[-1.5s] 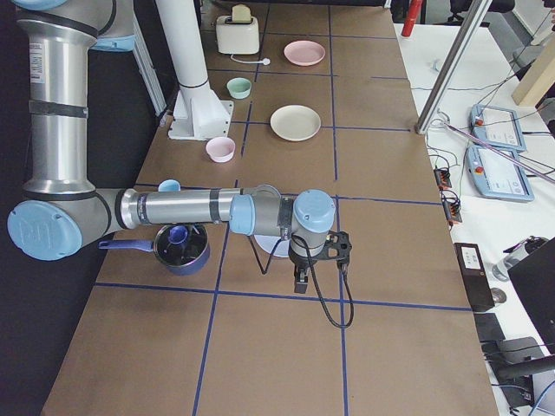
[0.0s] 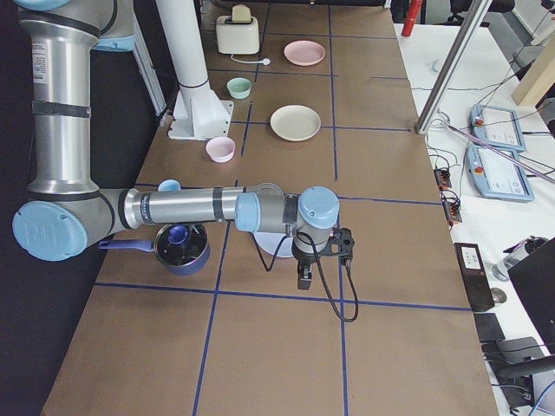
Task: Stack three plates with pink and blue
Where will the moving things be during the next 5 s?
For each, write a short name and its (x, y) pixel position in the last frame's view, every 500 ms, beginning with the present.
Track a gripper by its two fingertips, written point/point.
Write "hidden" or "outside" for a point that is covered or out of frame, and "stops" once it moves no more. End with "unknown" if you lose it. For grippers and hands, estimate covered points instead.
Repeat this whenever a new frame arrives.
pink plate: (304, 53) (304, 53) (304, 53) (304, 53) (305, 53) (315, 60) (324, 66) (327, 76) (313, 94) (299, 112) (296, 119)
robot's left gripper: (306, 15)/(307, 21) (301, 31)/(302, 37) (299, 38)/(300, 44) (299, 43)/(300, 49) (298, 46)/(299, 46) (300, 34)/(300, 34) (318, 36)/(318, 37) (315, 69)/(316, 69) (297, 94)/(297, 94) (288, 103)/(288, 103) (287, 103)/(287, 103)
robot's right gripper: (302, 253)/(302, 283) (305, 251)/(305, 280) (305, 251)/(306, 280) (305, 251)/(305, 280) (306, 249)/(307, 279) (310, 248)/(311, 277) (315, 254)/(316, 284) (322, 241)/(321, 269) (322, 230)/(320, 257) stops

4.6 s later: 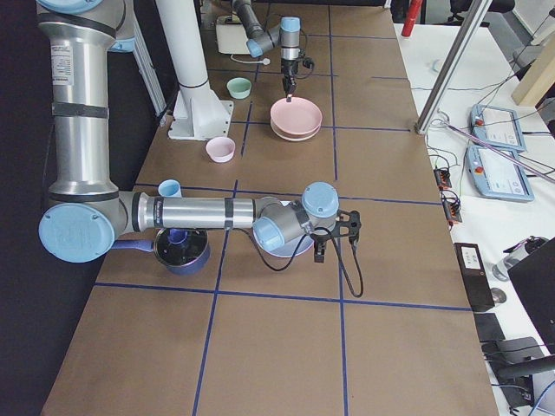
light blue plate: (284, 229) (284, 229) (284, 229) (284, 229) (284, 229) (286, 227) (290, 224) (294, 221) (300, 205) (309, 173) (319, 141)
robot's left gripper: (287, 103)/(287, 103) (286, 102)/(288, 103) (288, 92)/(294, 96) (293, 75)/(300, 79) (295, 69)/(302, 74) (296, 66)/(303, 71) (296, 65)/(303, 70) (296, 64)/(303, 68) (299, 57)/(305, 62) (311, 39)/(312, 47) (320, 18)/(319, 26)
robot's right gripper: (322, 229)/(320, 256) (321, 229)/(319, 256) (318, 229)/(316, 255) (305, 234)/(303, 259) (291, 243)/(290, 267) (289, 247)/(287, 269) (288, 255)/(288, 262) (288, 253)/(288, 254) (295, 239)/(295, 240) (314, 199)/(314, 200) (318, 158)/(318, 159)

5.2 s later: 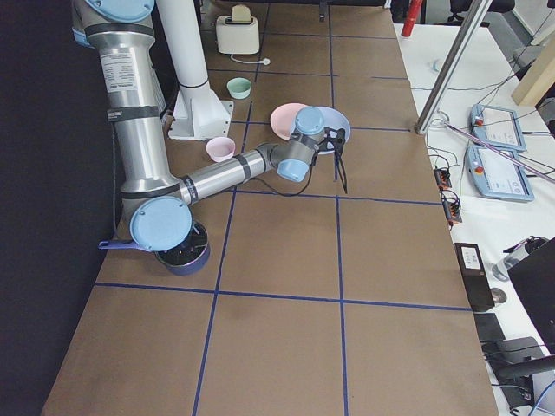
light blue plate: (322, 130) (311, 123) (301, 116) (296, 114) (296, 117) stops
robot's left gripper: (322, 14)/(320, 22) (325, 6)/(323, 13) (325, 3)/(323, 10) (324, 3)/(322, 10) (323, 3)/(321, 10) outside/(318, 5) outside outside/(310, 0) stops
robot's right gripper: (311, 151)/(311, 153) (297, 135)/(297, 136) (291, 128)/(291, 129) (291, 128)/(291, 132) (294, 122)/(292, 138) (308, 134)/(308, 153) (314, 184)/(320, 205) (305, 223)/(313, 248) (309, 232)/(314, 259) (305, 238)/(306, 267) (297, 257)/(298, 287)

